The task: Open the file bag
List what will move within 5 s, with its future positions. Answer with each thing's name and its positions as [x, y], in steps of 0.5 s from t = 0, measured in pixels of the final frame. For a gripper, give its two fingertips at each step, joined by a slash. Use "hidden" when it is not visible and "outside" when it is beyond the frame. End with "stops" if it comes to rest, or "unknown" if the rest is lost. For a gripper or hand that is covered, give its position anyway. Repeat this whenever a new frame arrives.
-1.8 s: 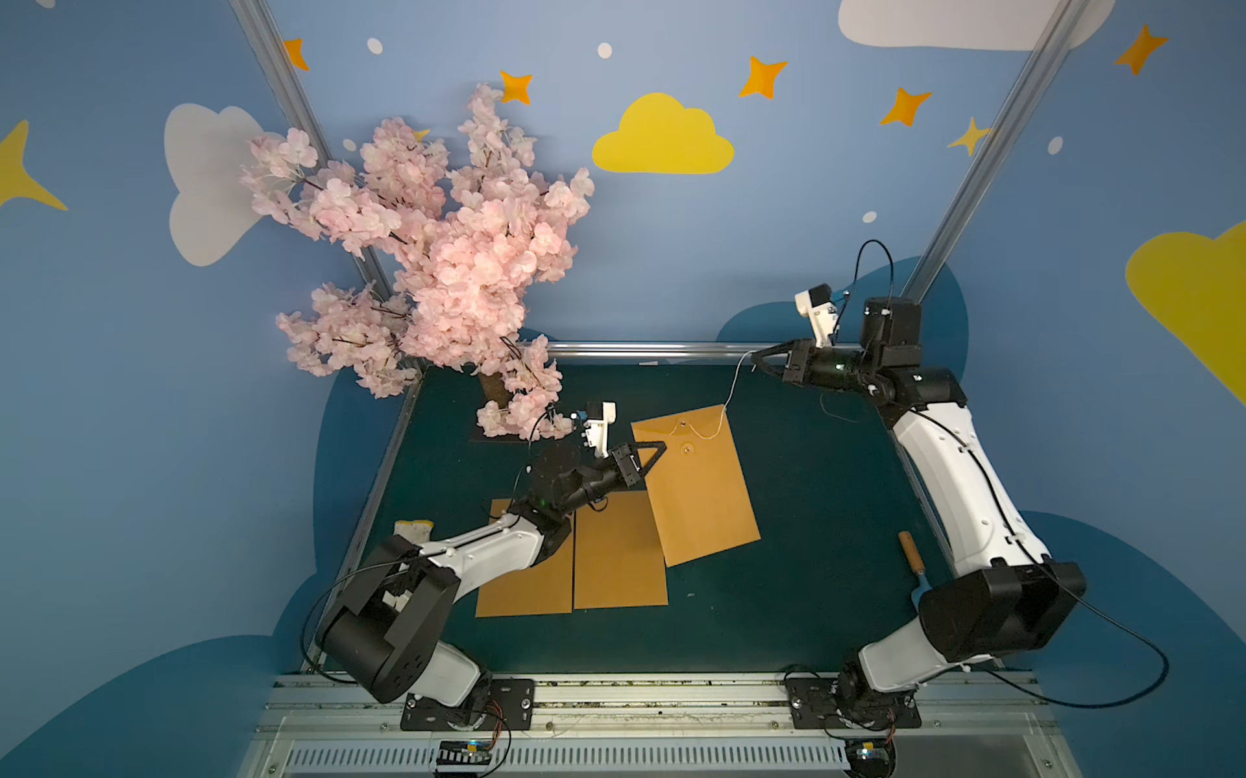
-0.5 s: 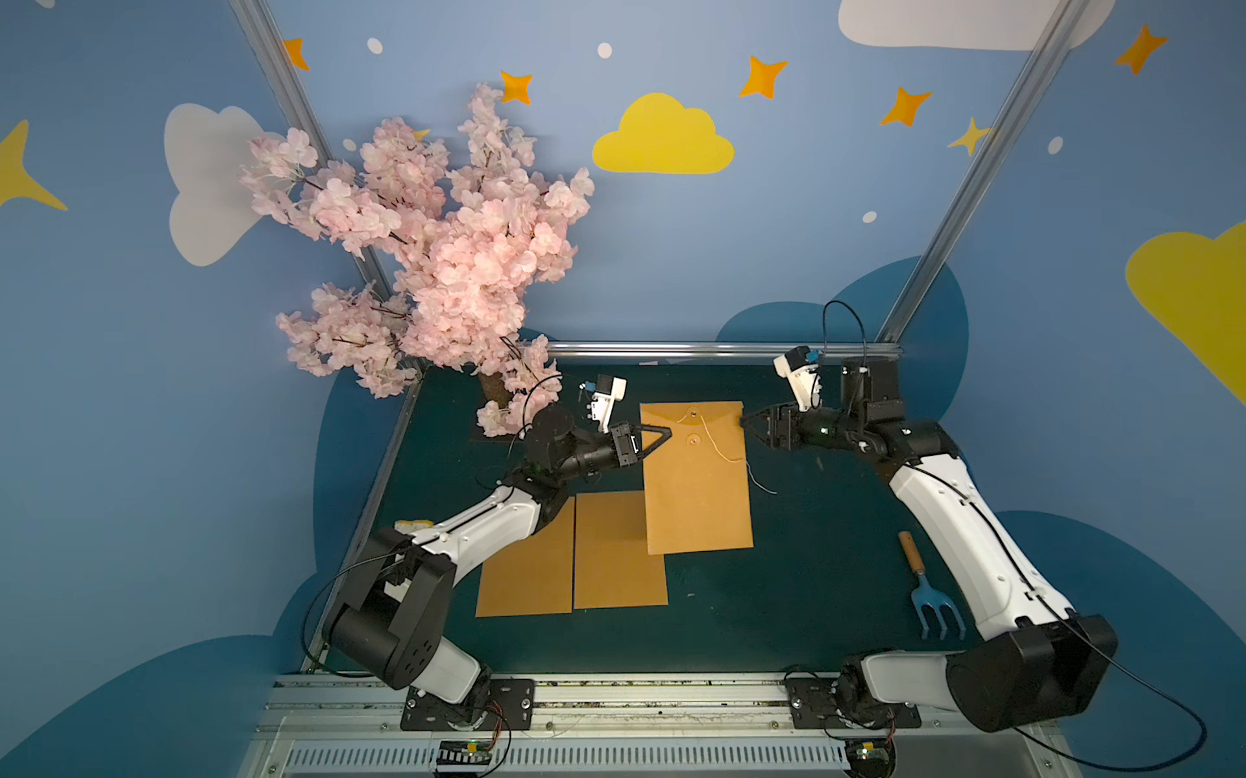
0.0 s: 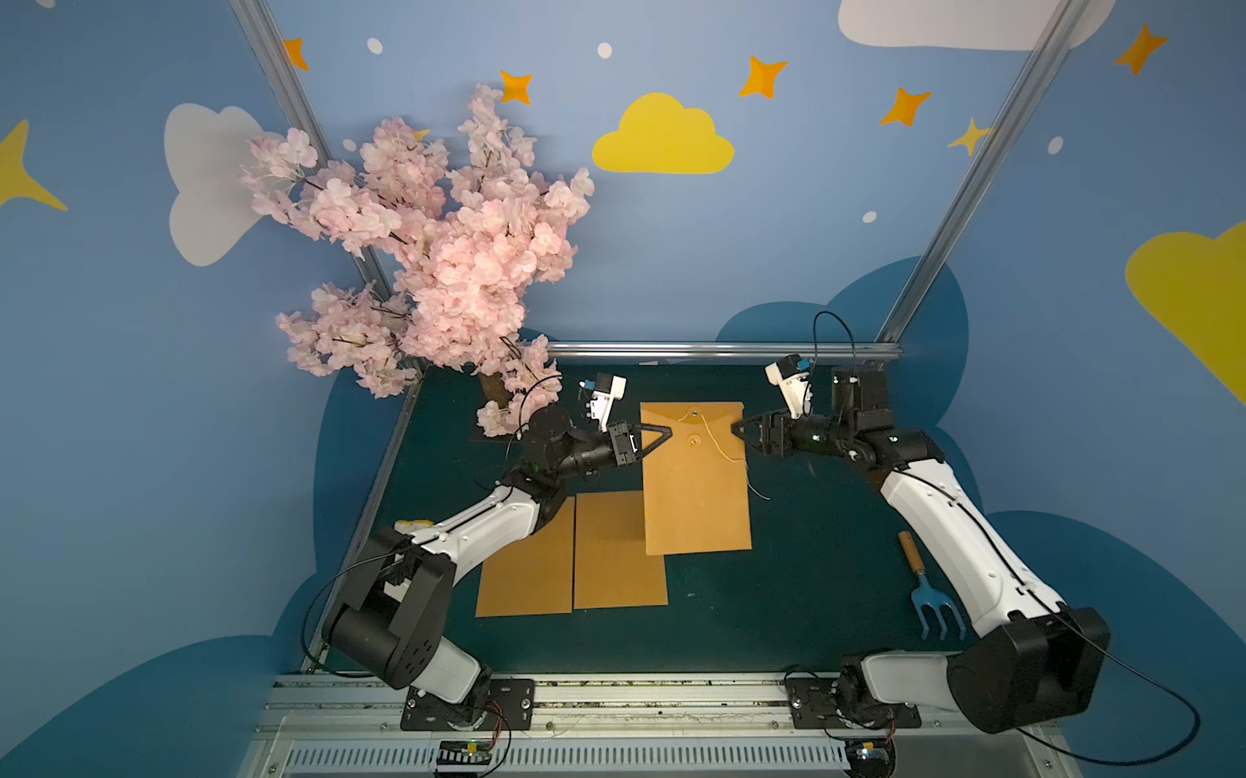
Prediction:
right gripper: [730, 426]/[734, 434] [726, 424]/[730, 430] [725, 420]/[729, 425] [725, 417]/[727, 421] [724, 414]/[726, 418] [722, 412]/[724, 416] [721, 411]/[723, 415] [722, 410]/[724, 414] [722, 410]/[724, 414] [725, 407]/[728, 413] [745, 406]/[748, 415]

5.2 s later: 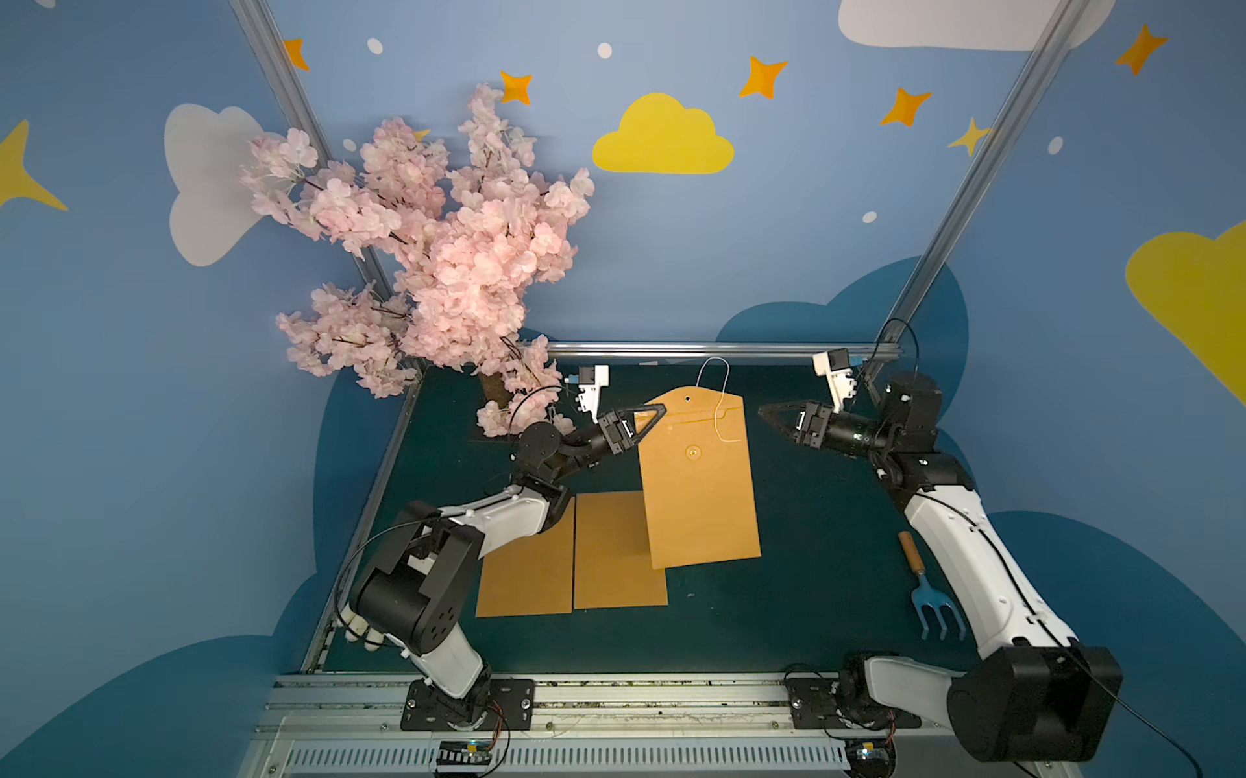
brown paper file bag: [697, 478] [695, 477] [692, 477] [691, 460] [686, 427] [659, 403] [643, 408] [638, 414] stops
left gripper: [666, 407]/[664, 410] [664, 405]/[662, 408] [661, 405]/[660, 408] [645, 399]/[644, 407] [615, 402]/[616, 410] [596, 427]/[597, 435] [589, 436]/[591, 444] stops
right gripper: [757, 407]/[759, 416] [716, 447]/[720, 453] [716, 458]/[719, 462] [714, 443]/[716, 447] [707, 410]/[709, 414] [678, 388]/[679, 391] [661, 393]/[663, 396] stops

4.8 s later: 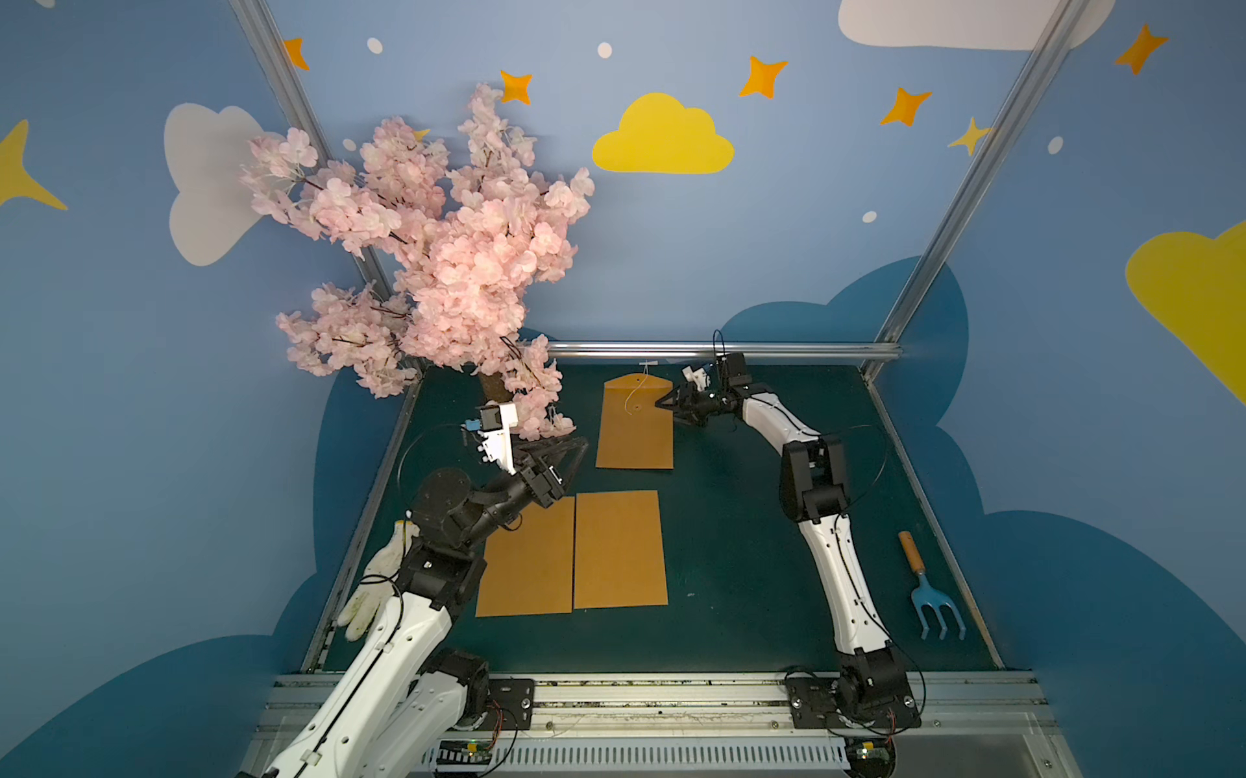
left gripper: [586, 440]/[586, 447] [584, 443]/[586, 451] [596, 486]/[595, 494] [605, 524]/[600, 534] [603, 539]/[597, 552] [597, 547]/[593, 561] stops
right gripper: [654, 401]/[658, 407] [664, 397]/[670, 405] [670, 446]/[675, 455] [676, 490]/[680, 499] [670, 502]/[677, 512] [661, 512]/[668, 521] [655, 520]/[663, 528] [652, 524]/[662, 532] [649, 527]/[661, 535] [648, 525]/[660, 533] [647, 516]/[658, 525]

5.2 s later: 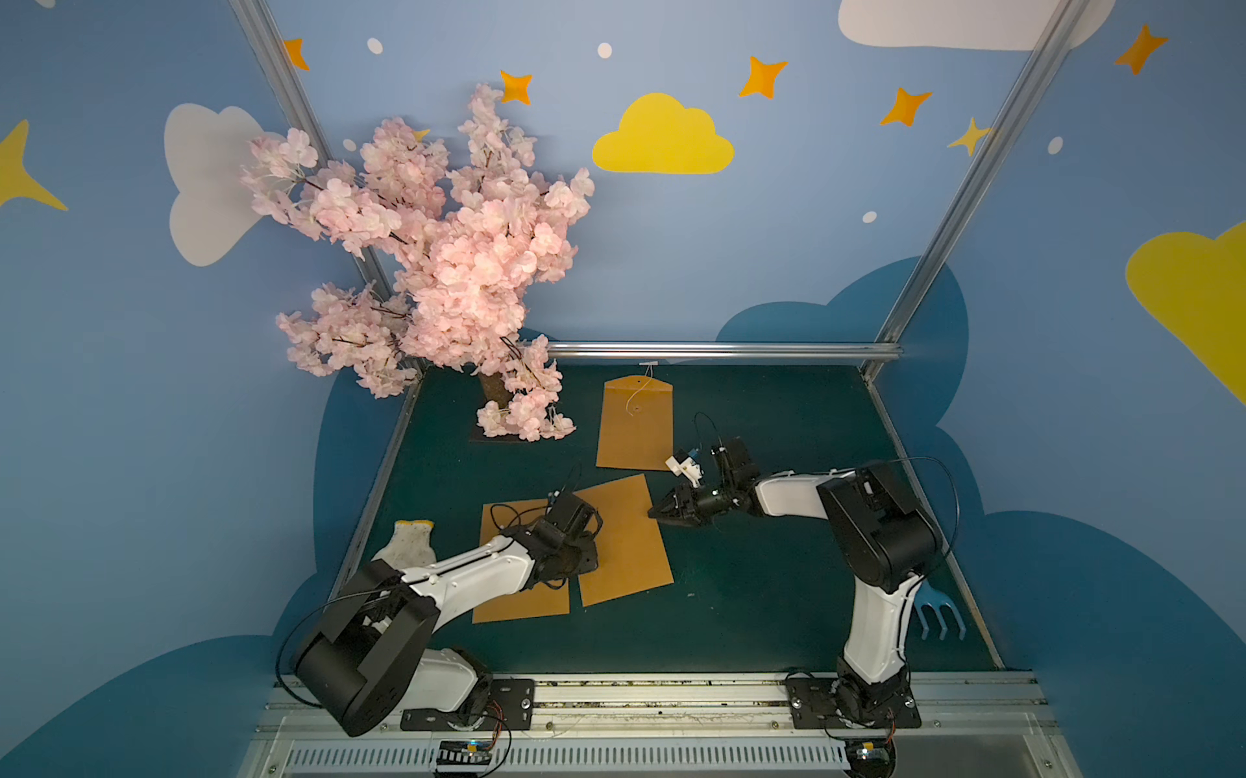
brown paper file bag: [619, 539] [620, 536] [626, 532] [643, 518] [649, 511] [650, 504] [643, 494] [637, 484] [645, 483] [653, 482] [662, 480]
left gripper: [596, 554]/[590, 568] [600, 549]/[593, 565] [604, 538]/[598, 553] [604, 504]/[601, 518] [617, 480]/[610, 494] [620, 464]/[612, 477] [608, 458]/[603, 467] [596, 451]/[594, 457] [615, 445]/[612, 451] [633, 440]/[630, 444] [652, 434]/[648, 438]
right gripper: [646, 512]/[656, 521] [640, 525]/[649, 528] [642, 537]/[646, 539] [661, 526]/[663, 528] [669, 523]/[671, 525] [675, 520]/[677, 522] [677, 517]/[679, 520] [679, 513]/[681, 517] [686, 514]/[689, 518] [692, 515]/[696, 519] [699, 515]/[703, 519]

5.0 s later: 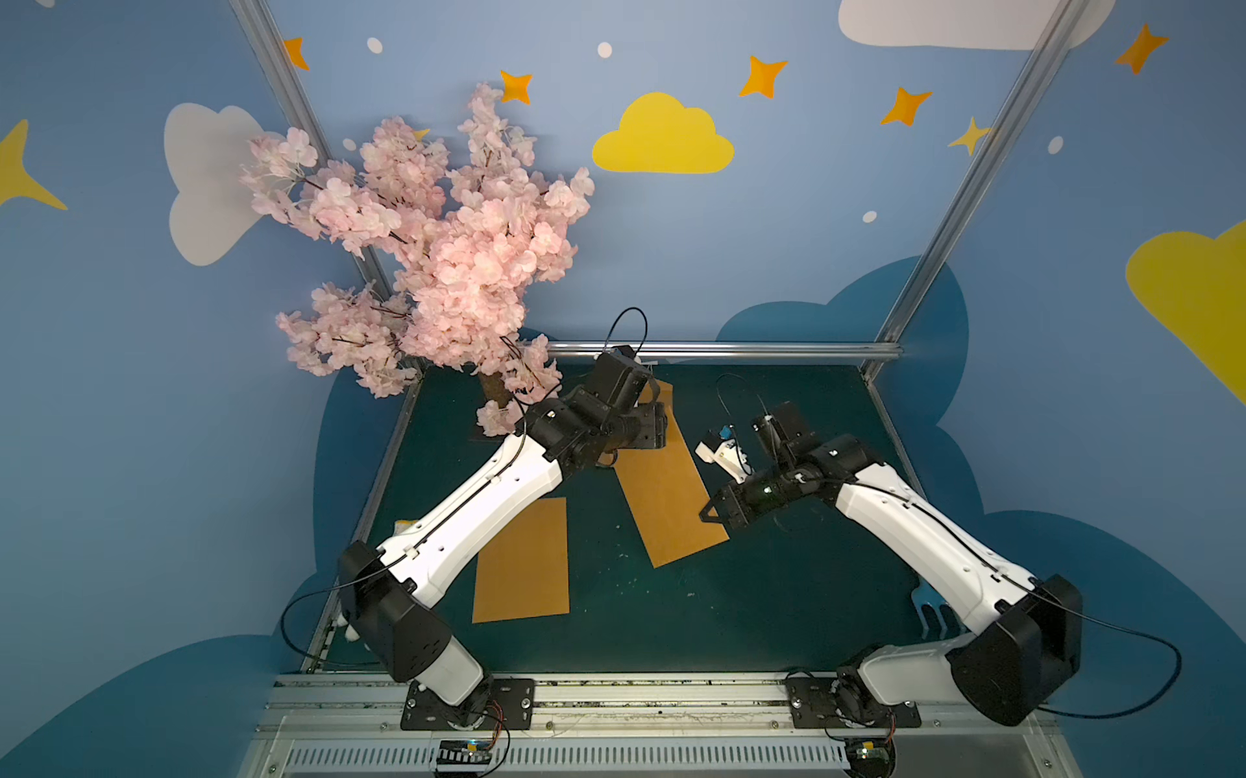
brown paper file bag: [662, 480] [662, 479] [660, 467] [662, 465] [664, 463] [667, 461] [670, 457] [659, 460] [663, 463] [685, 464] [695, 465]
right gripper: [699, 515]/[703, 519] [697, 514]/[701, 517] [693, 502]/[697, 506] [689, 500]/[693, 504] [687, 496]/[693, 500] [684, 498]/[691, 500] [677, 499]/[689, 501] [691, 502]/[704, 507] [709, 484]/[719, 492] [717, 451]/[724, 459] [722, 436]/[726, 443]

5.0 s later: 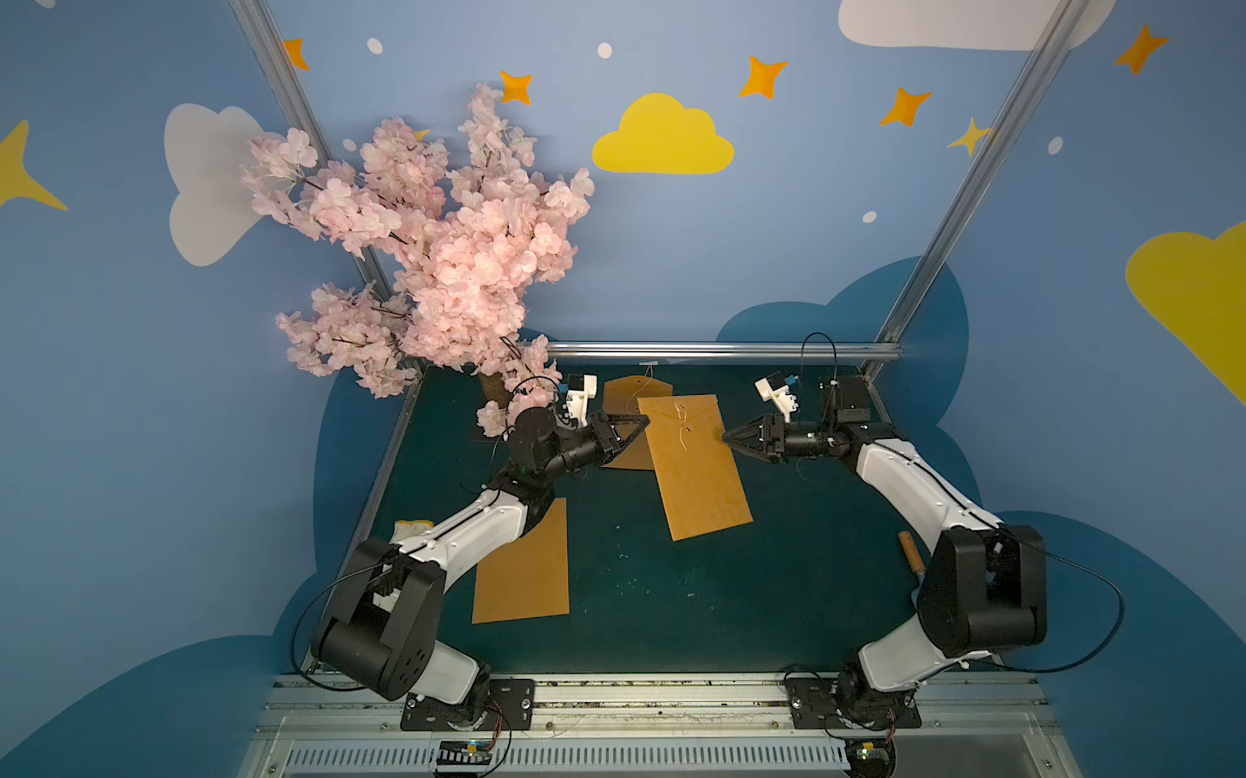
right gripper: [722, 436]/[726, 443] [726, 434]/[730, 442] [716, 438]/[720, 442] [712, 436]/[714, 440] [708, 441]/[713, 447] [699, 454]/[705, 460] [676, 459]/[680, 463] [664, 457]/[669, 463] stops

